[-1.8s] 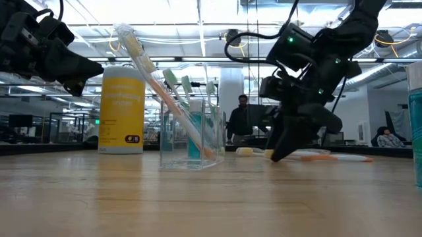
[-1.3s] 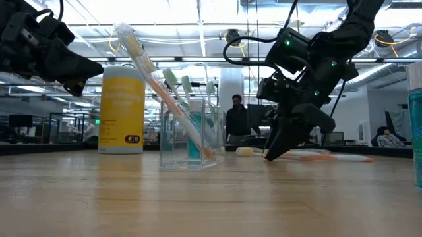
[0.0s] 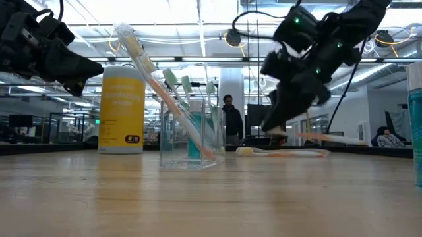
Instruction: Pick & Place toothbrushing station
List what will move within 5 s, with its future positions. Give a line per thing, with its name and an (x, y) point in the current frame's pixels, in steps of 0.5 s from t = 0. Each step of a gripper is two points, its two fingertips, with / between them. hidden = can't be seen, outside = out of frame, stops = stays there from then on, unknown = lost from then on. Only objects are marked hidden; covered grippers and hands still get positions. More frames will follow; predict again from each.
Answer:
orange and white toothbrush: (317, 137) (290, 94) (269, 62) (240, 59) (209, 62) (178, 66) (178, 79) (178, 93) (178, 104) (180, 105) (183, 107)
right gripper: (265, 130)/(262, 128) (242, 61)/(239, 64) (228, 9)/(225, 13) (203, 1)/(201, 5) (174, 3)/(173, 7) (146, 4)/(146, 9) (145, 18)/(145, 23) (145, 32)/(145, 37) (144, 43)/(145, 48) (145, 44)/(147, 49) (147, 45)/(150, 50)

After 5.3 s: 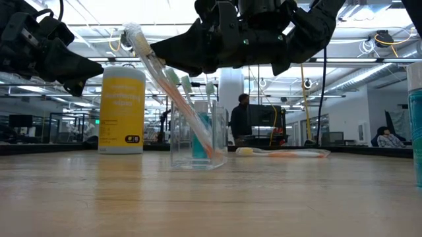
right gripper: (147, 45)/(150, 51) (153, 32)/(154, 40) (165, 23)/(164, 35) (204, 39)/(204, 46) (243, 54)/(244, 57) (262, 72)/(263, 72) (268, 91)/(268, 90) (255, 145)/(251, 141) (249, 149)/(247, 146) (244, 154)/(243, 150) (243, 155)/(242, 152)

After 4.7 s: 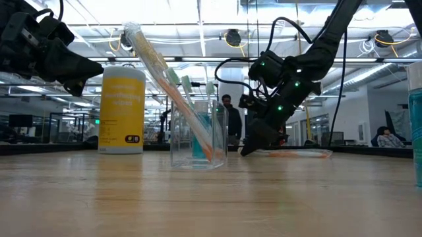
plastic-wrapped orange toothbrush: (285, 153) (286, 153) (287, 132) (280, 104) (273, 76) (245, 51) (211, 32) (197, 47) (192, 52) (190, 52) (186, 52)
right gripper: (243, 155)/(242, 151) (243, 155)/(242, 152) (244, 129)/(243, 126) (235, 83)/(233, 85) (227, 38)/(224, 44) (207, 0)/(204, 4) outside (164, 0)/(162, 1) (165, 0)/(164, 0) (161, 0)/(160, 0) (151, 0)/(150, 1)

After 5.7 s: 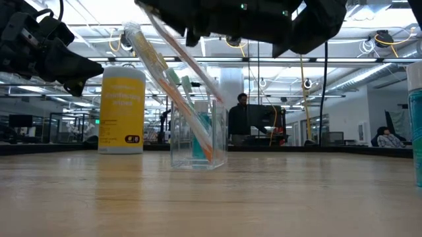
orange and white toothbrush: (185, 107) (185, 107) (185, 107) (188, 107) (192, 107) (192, 108) (193, 108) stops
plastic-wrapped orange toothbrush: (181, 53) (177, 62) (174, 72) (175, 81) (180, 91) (180, 91) (180, 90) (189, 89) (201, 87) (212, 85) (214, 90)
clear plastic toothbrush holder: (199, 136) (199, 136) (199, 136) (204, 134) (211, 132) (209, 133) stops
right gripper: (136, 0)/(136, 2) (135, 8)/(134, 11) (133, 16)/(133, 21) (133, 29)/(134, 33) (135, 44)/(137, 48) (135, 41)/(137, 46) (135, 40)/(136, 44) (153, 36)/(154, 41) (174, 32)/(175, 37) (196, 27)/(197, 32) (200, 31)/(200, 36)

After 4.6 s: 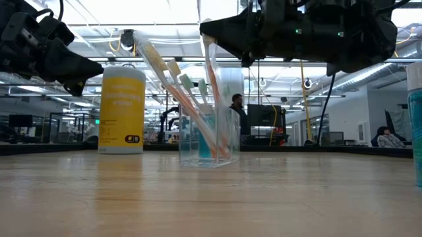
plastic-wrapped orange toothbrush: (214, 84) (214, 91) (214, 93) (213, 93) (187, 100) stops
right gripper: (200, 26)/(201, 32) (199, 32)/(200, 37) (199, 34)/(200, 39) (198, 37)/(200, 41) (203, 10)/(203, 22) outside outside outside outside outside outside

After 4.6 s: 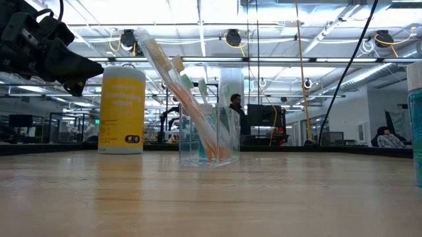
small blue mouthwash bottle: hidden hidden hidden hidden hidden hidden (252, 12) (232, 43) (234, 70) (230, 70) (227, 82)
right gripper: outside outside outside outside outside outside outside (243, 30)/(248, 35) (241, 57)/(240, 53) (236, 56)/(235, 53) (234, 68)/(231, 64)

